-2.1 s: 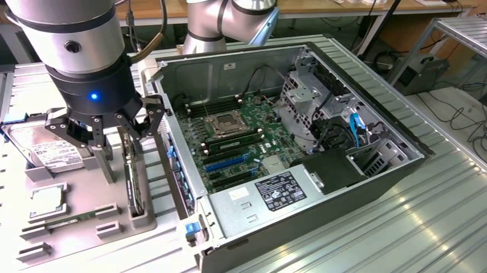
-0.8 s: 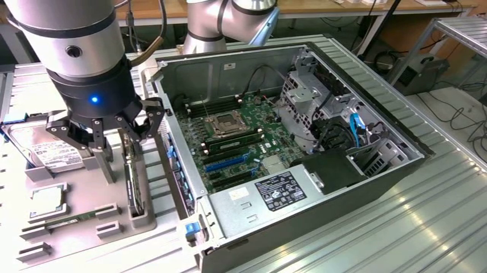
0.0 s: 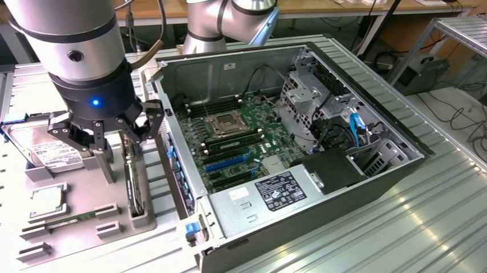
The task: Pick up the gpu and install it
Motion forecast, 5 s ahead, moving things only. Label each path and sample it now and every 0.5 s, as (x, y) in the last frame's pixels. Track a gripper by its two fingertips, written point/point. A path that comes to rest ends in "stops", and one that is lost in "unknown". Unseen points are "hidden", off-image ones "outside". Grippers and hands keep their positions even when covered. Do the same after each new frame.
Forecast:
gripper: (139, 153)/(113, 158) (139, 154)/(113, 159) (139, 155)/(114, 160) (140, 156)/(114, 161) (140, 157)/(114, 162) (140, 158)/(115, 163) (140, 159)/(115, 164) (141, 159)/(116, 165) stops

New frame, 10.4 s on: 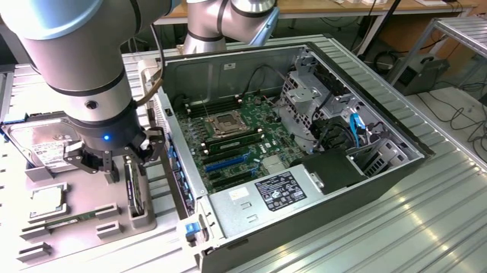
graphics card: (132, 175) (132, 175) (132, 175) (132, 175) (132, 175) (132, 175) (132, 175) (128, 172) (124, 166) stops
gripper: (142, 172)/(119, 177) (142, 171)/(119, 177) (142, 171)/(118, 176) (141, 170)/(118, 175) (140, 170)/(117, 175) (140, 170)/(117, 175) (141, 171)/(118, 176) (132, 168)/(123, 170) (130, 160)/(120, 162) stops

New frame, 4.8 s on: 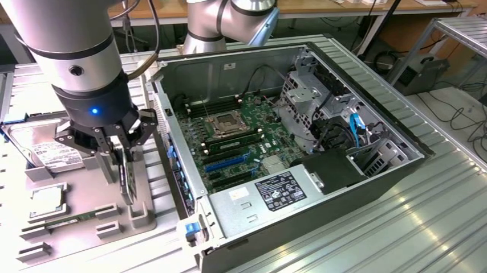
graphics card: (123, 164) (123, 163) (123, 162) (123, 161) (122, 160) (121, 159) (121, 158) (121, 156) stops
gripper: (129, 158)/(119, 160) (129, 157)/(118, 159) (128, 156)/(118, 158) (128, 155)/(118, 157) (128, 154)/(117, 156) (127, 152)/(117, 155) (127, 151)/(116, 154) (126, 150)/(116, 152) stops

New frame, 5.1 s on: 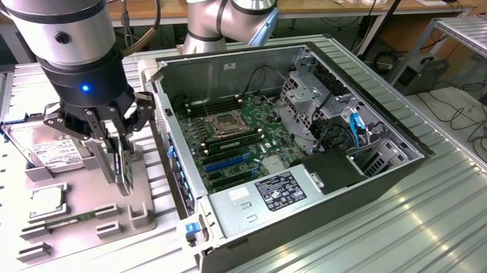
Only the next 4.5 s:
graphics card: (119, 153) (119, 152) (119, 151) (118, 151) (118, 149) (117, 148) (117, 147) stops
gripper: (125, 146)/(114, 148) (125, 145)/(114, 147) (124, 144)/(113, 146) (124, 142)/(113, 145) (124, 141)/(112, 143) (123, 140)/(112, 142) (123, 138)/(111, 141) stops

